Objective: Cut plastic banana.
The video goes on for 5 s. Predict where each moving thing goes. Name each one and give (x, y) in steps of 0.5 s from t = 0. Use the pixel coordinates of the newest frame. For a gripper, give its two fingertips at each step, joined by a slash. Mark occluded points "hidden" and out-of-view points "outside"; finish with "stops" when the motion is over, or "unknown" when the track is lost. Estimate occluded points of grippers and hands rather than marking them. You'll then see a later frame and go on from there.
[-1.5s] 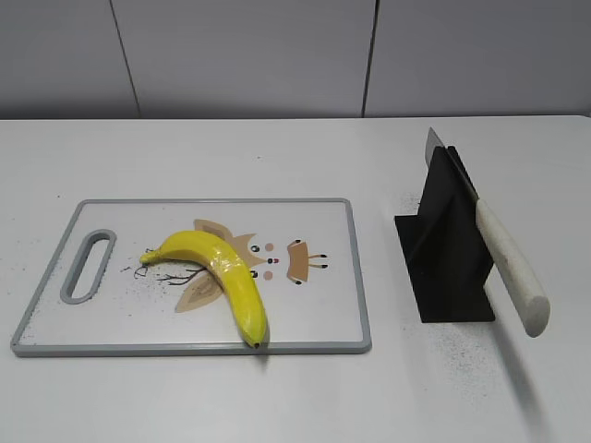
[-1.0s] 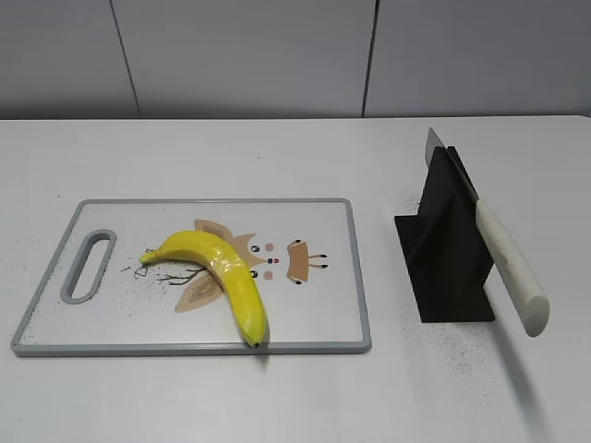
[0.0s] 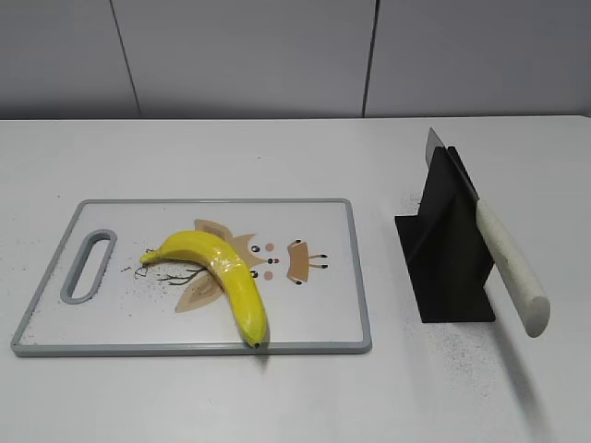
white-handled kitchen knife: (485, 224) (485, 224) (485, 224) (485, 224) (485, 224) (485, 224) (486, 224) (495, 216) (514, 193) (522, 121) (445, 116)
robot's right gripper: outside outside outside outside (567, 253)/outside (477, 280)/(539, 268) (498, 298)/(517, 296) (499, 282)/(520, 281) (526, 231)/(548, 231) (537, 155)/(559, 153) (490, 156)/(503, 146)

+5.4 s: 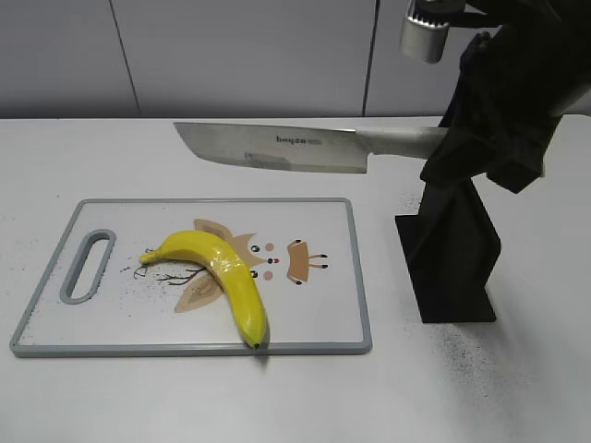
white-handled kitchen knife: (347, 149) (294, 180) (254, 185) (250, 201) (251, 228) (251, 236) (250, 197) (253, 165) (257, 148) (320, 125) (388, 134)
robot's left gripper: outside outside (135, 151)/(131, 207) (144, 207)/(144, 209) (156, 227)/(156, 227) (172, 270)/(172, 271) (162, 206)/(162, 207) (140, 165)/(140, 167) (136, 115)/(155, 167) outside/(32, 185) outside
robot's right gripper: (431, 179)/(434, 164) (388, 188)/(386, 175) (347, 189)/(344, 177) (338, 196)/(336, 184) (332, 214)/(329, 203) (335, 261)/(333, 250) (341, 196)/(339, 185) (342, 167)/(340, 154) (343, 167)/(341, 154) (358, 130)/(367, 122) (406, 156)/(421, 154)

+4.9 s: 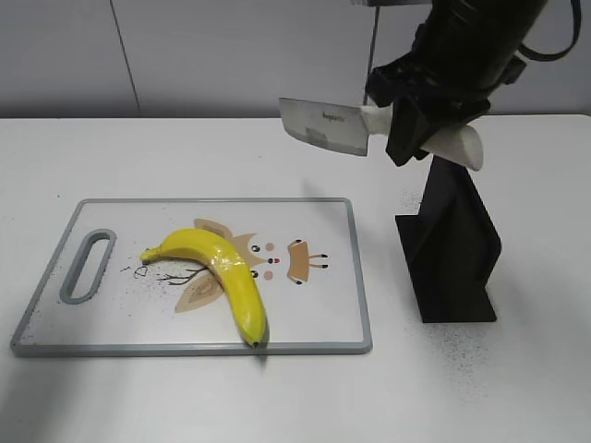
white-handled kitchen knife: (378, 132) (439, 146) (502, 172) (520, 194) (512, 201) (502, 196) (500, 197) (493, 213) (485, 222) stops
robot's right gripper: (400, 157)/(414, 154) (450, 183)/(468, 183) (527, 211)/(548, 212) (540, 256)/(561, 258) (521, 248)/(542, 250) (496, 246)/(515, 248) (504, 236)/(524, 239) (496, 255)/(516, 257) (476, 225)/(557, 225) outside outside

